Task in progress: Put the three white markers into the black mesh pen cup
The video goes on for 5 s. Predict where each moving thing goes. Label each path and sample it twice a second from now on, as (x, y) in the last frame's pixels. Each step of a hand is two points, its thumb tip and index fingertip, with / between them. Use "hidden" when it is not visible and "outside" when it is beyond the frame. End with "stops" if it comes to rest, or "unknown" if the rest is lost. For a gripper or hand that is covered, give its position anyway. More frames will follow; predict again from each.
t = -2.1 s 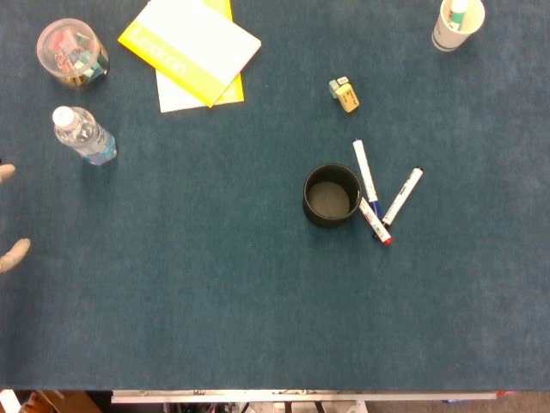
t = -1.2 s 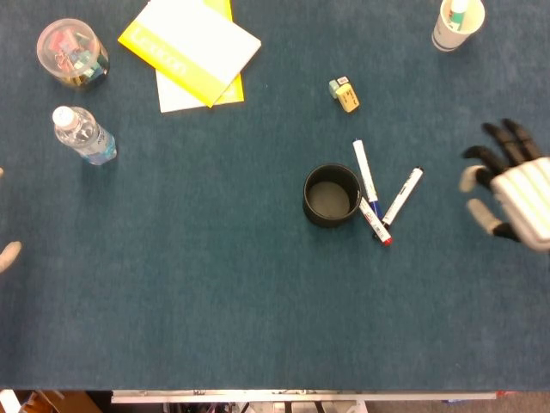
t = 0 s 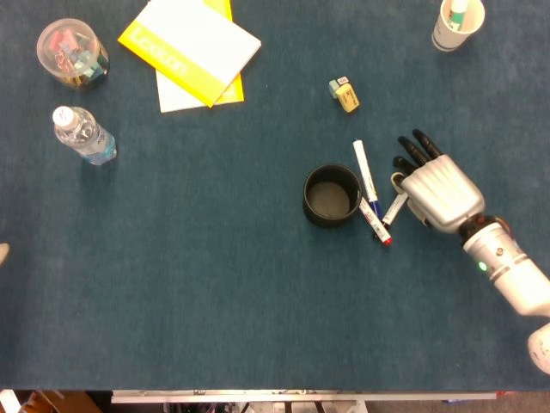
white marker with black cap: (398, 202) (398, 202) (401, 202) (403, 202) (405, 196) (401, 182) (381, 162) (338, 161) (321, 178) (327, 187) (327, 187)
right robot hand: (410, 201)/(400, 189) (411, 196)/(401, 184) (414, 194)/(404, 183) (414, 195)/(405, 184) (417, 189)/(407, 178) (414, 172)/(403, 160) (386, 155)/(375, 142) (333, 166)/(321, 155) (318, 175)/(303, 165) (356, 161)/(338, 136) (395, 175)/(376, 156)

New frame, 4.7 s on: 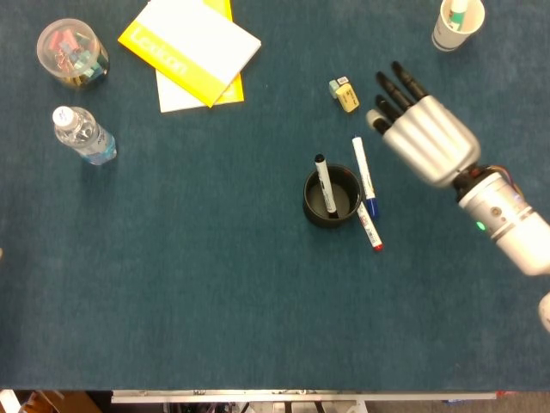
white marker with blue cap: (365, 176) (365, 176) (365, 176) (365, 176) (369, 177) (379, 179) (382, 179) (393, 182) (434, 188) (456, 192) (458, 192)
right robot hand: (392, 146)/(372, 123) (398, 194)/(379, 178) (389, 193)/(371, 178) (374, 182)/(353, 165) (374, 176)/(350, 157) (423, 187)/(394, 156) (398, 188)/(369, 160) (411, 195)/(381, 164) (430, 215)/(401, 185) (465, 223)/(439, 195) (472, 225)/(448, 204)

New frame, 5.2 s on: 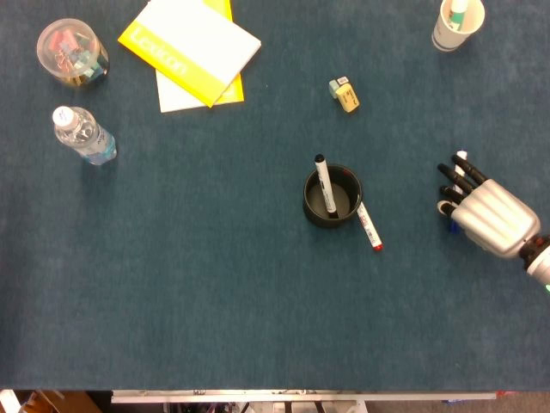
white marker with blue cap: (458, 192) (458, 191) (466, 193) (463, 189) (396, 195) (344, 202) (334, 198) (333, 203) stops
right robot hand: (466, 226)/(443, 209) (461, 221)/(441, 207) (458, 218)/(443, 208) (452, 216)/(439, 203) (391, 221)/(383, 203) (344, 225)/(337, 208) (337, 219)/(315, 181) (362, 228)/(331, 198) (390, 262)/(358, 244) (390, 270)/(361, 256) (389, 256)/(363, 241)

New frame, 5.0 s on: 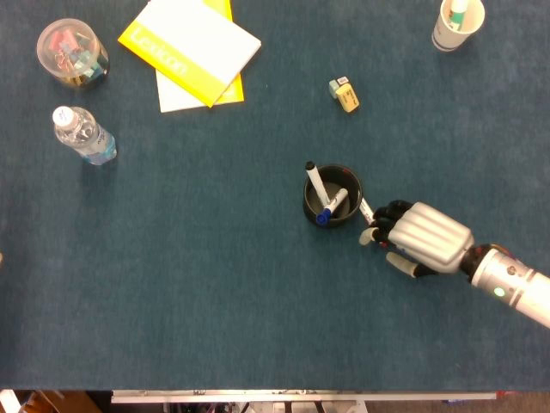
white marker with red cap: (365, 209) (390, 191) (387, 193) (387, 193) (387, 193) (400, 186) (426, 172) (435, 168) (437, 167) (434, 166) (421, 164)
right robot hand: (389, 256)/(363, 241) (457, 208)/(434, 187) (417, 216)/(394, 195) (383, 191)/(361, 170) (367, 180)/(345, 161) (388, 182)/(367, 162) (425, 181)/(404, 159) (456, 193)/(426, 158) (463, 189)/(437, 167) (441, 189)/(418, 177) (427, 189)/(408, 182)

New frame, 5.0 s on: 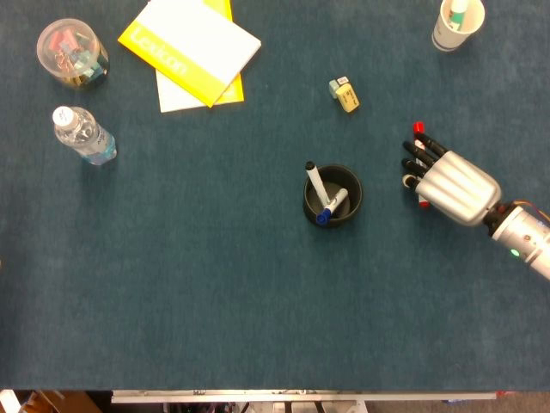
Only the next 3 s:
white marker with red cap: (421, 164) (435, 169) (431, 166) (389, 175) (353, 189) (336, 193) (329, 188)
right robot hand: (427, 189)/(408, 182) (429, 191)/(412, 187) (425, 194)/(412, 182) (390, 204)/(381, 189) (363, 210)/(353, 192) (348, 213)/(334, 179) (347, 214)/(327, 157)

